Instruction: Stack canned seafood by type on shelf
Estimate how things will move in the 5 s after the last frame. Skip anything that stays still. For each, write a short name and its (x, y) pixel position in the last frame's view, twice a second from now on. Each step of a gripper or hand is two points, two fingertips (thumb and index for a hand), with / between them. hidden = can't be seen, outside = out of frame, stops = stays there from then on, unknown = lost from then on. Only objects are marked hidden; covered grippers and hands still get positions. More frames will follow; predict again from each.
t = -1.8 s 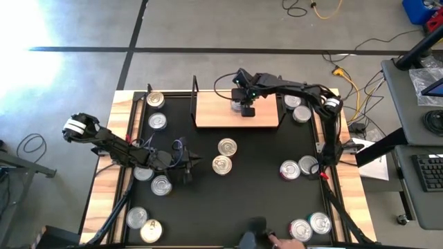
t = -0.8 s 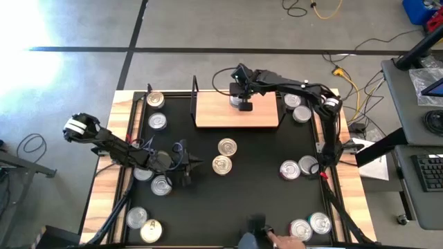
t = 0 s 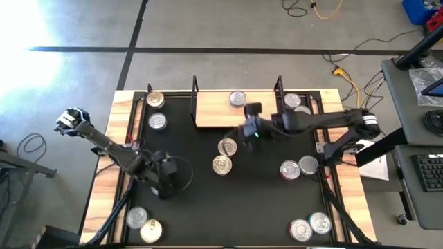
deep gold can: (161, 160) hidden hidden hidden (210, 195) (215, 199) stops
left gripper: (166, 173)/(159, 185) (159, 152)/(154, 170) (174, 165)/(169, 183) (189, 177)/(184, 196) (197, 189)/(193, 205) (196, 199)/(194, 207) (197, 190)/(195, 198) (197, 187)/(195, 192) (202, 190)/(201, 195) (200, 193)/(199, 200) (208, 186)/(208, 205)
right gripper: (239, 131)/(243, 146) (255, 163)/(262, 182) (242, 174)/(246, 192) (228, 185)/(230, 202) (222, 192)/(223, 209) (230, 194)/(230, 210) (231, 197)/(231, 208) (235, 192)/(234, 198) (231, 200)/(230, 207) (231, 196)/(231, 212) (228, 194)/(227, 213)

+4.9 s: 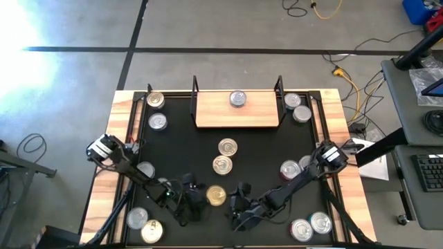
deep gold can: (216, 196) (219, 198) (223, 197) (224, 196) (224, 195) (225, 193) stops
left gripper: (206, 185)/(207, 204) (214, 189)/(212, 209) (217, 189)/(215, 209) (215, 188)/(214, 207) (212, 186)/(213, 205) (213, 185)/(215, 203) (216, 188)/(217, 203) (214, 190)/(216, 205) (215, 187)/(217, 203) (212, 184)/(215, 199) (209, 178)/(212, 193)
right gripper: (228, 195)/(227, 214) (227, 191)/(225, 210) (229, 189)/(227, 207) (230, 188)/(229, 207) (232, 189)/(230, 207) (233, 187)/(231, 205) (234, 184)/(231, 202) (232, 184)/(229, 203) (228, 184)/(224, 203) stops

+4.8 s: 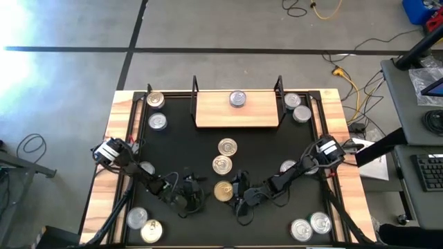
deep gold can: (224, 191) (224, 192) (224, 192) (225, 193) (227, 186) (228, 178) (231, 162) (236, 110) (237, 97) stops
left gripper: (208, 178)/(211, 194) (210, 177)/(213, 192) (211, 175)/(214, 191) (213, 174)/(216, 190) (206, 182)/(209, 201) (200, 190)/(202, 212) (194, 194)/(196, 219) (191, 185)/(191, 212) (193, 172)/(196, 194) (192, 163)/(197, 184) (193, 153)/(198, 174)
right gripper: (228, 183)/(224, 202) (228, 184)/(225, 202) (228, 184)/(225, 203) (228, 185)/(226, 203) (229, 177)/(227, 196) (231, 170)/(229, 189) (233, 154)/(230, 173) (238, 103)/(233, 119) (239, 91)/(233, 106) stops

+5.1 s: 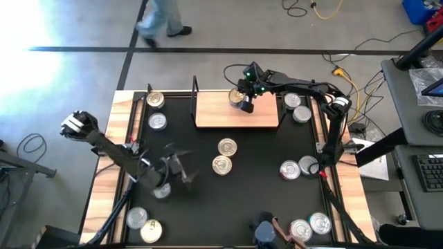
left gripper: (193, 151)/(199, 172) (216, 122)/(218, 142) (224, 107)/(231, 121) (233, 95)/(238, 109) (239, 92)/(241, 106) (240, 92)/(242, 105) (240, 93)/(242, 106) (241, 94)/(242, 107) (242, 95)/(242, 108) stops
hand on the left: outside outside outside outside (210, 247)/(215, 233) (210, 248)/(217, 238) (210, 248)/(216, 241) (215, 248)/(221, 243) outside outside outside
hand on the right: (284, 240)/(273, 220) (290, 238)/(286, 228) (291, 236)/(285, 225) (291, 235)/(286, 225) (291, 235)/(287, 225) (291, 235)/(287, 225) (292, 236)/(287, 225) (293, 237)/(288, 227) (292, 238)/(287, 227) (291, 240)/(284, 230) (291, 240)/(284, 231)

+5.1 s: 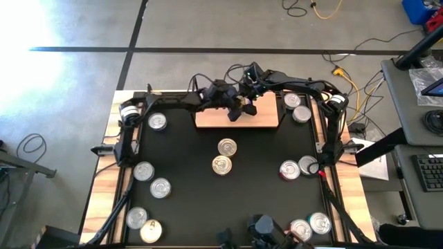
left gripper: (244, 97)/(242, 110) (246, 97)/(244, 110) (245, 97)/(243, 110) (244, 96)/(242, 110) (243, 97)/(241, 111) (243, 94)/(239, 108) (232, 99)/(230, 109) (219, 107)/(218, 111) (211, 112)/(210, 114) (211, 133)/(210, 135) (208, 158)/(207, 160)
right gripper: (242, 94)/(239, 108) (244, 95)/(241, 109) (244, 95)/(241, 109) (244, 95)/(241, 109) (244, 92)/(241, 107) (240, 92)/(238, 100) (238, 92)/(237, 102) (237, 92)/(236, 105) (237, 91)/(236, 106) (235, 99)/(235, 115) (244, 120)/(246, 137)
hand on the right: (291, 240)/(284, 231) (293, 242)/(288, 234) (293, 242)/(288, 234) (294, 243)/(290, 235) (298, 247)/(294, 240) (299, 248)/(295, 242) (296, 245)/(291, 238) (292, 243)/(287, 234) (291, 241)/(285, 231) outside outside

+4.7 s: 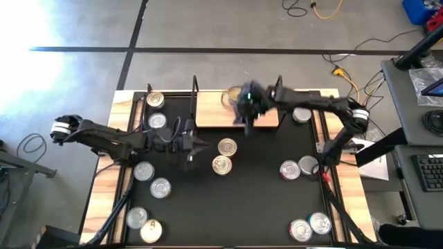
silver can with red label: (289, 170) hidden hidden hidden (262, 175) (251, 175) (244, 175) stops
plain-lidded silver can: (308, 165) (308, 165) (308, 165) (308, 165) hidden (262, 188) (251, 196) (239, 205) (240, 204) (240, 201) (241, 197)
left gripper: (210, 144)/(210, 146) (206, 167)/(205, 169) (202, 191)/(201, 193) (205, 203)/(204, 205) (210, 195)/(206, 211) (222, 198)/(219, 214) (230, 198)/(228, 215) (232, 197)/(229, 214) (232, 195)/(229, 212) (235, 192)/(232, 209) (236, 188)/(234, 206)
right gripper: (233, 106)/(233, 123) (252, 129)/(254, 146) (271, 152)/(275, 169) (283, 165)/(289, 183) (271, 178)/(276, 192) (269, 179)/(273, 195) (263, 184)/(267, 198) (255, 193)/(257, 207) (248, 197)/(250, 214) (248, 192)/(248, 211) (249, 189)/(249, 207)

